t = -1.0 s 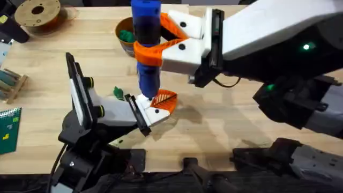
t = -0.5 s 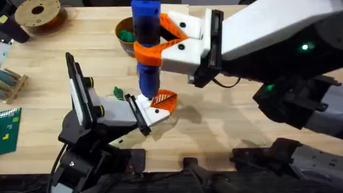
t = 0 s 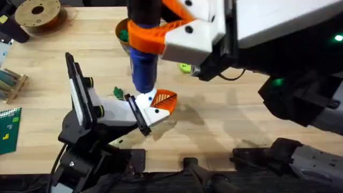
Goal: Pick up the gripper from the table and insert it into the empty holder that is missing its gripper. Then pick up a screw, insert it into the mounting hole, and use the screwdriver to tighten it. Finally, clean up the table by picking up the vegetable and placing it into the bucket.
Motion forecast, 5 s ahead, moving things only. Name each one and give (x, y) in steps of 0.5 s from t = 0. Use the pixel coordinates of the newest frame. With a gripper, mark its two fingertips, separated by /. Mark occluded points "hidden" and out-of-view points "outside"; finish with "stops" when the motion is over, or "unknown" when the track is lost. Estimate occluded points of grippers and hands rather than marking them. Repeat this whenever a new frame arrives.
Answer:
blue electric screwdriver: (144, 31) (185, 32) hidden hidden (233, 59) stops
left gripper: (176, 94)/(177, 96) (176, 93)/(177, 95) (176, 93)/(177, 95) (174, 89)/(180, 100) (171, 85)/(183, 105) (155, 76)/(176, 92) (133, 71)/(164, 81) (101, 84)/(140, 79) (104, 96)/(141, 85) (109, 106)/(142, 93) (115, 105)/(136, 95)
right gripper: (129, 26)/(141, 0) (174, 30)/(182, 8) (219, 63)/(218, 47) (218, 63)/(222, 46) (218, 63)/(227, 45) (212, 59)/(228, 39) (206, 55)/(229, 35) stops

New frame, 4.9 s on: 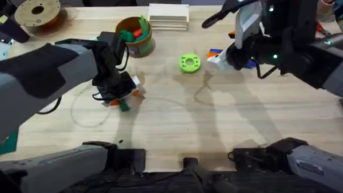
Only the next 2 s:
green toy vegetable: (121, 99) (126, 101) (131, 40) (132, 26) (132, 32)
left gripper: (113, 105)/(137, 94) (123, 105)/(132, 101) (125, 42)/(135, 39) (124, 29)/(140, 21) (119, 39)/(145, 25)

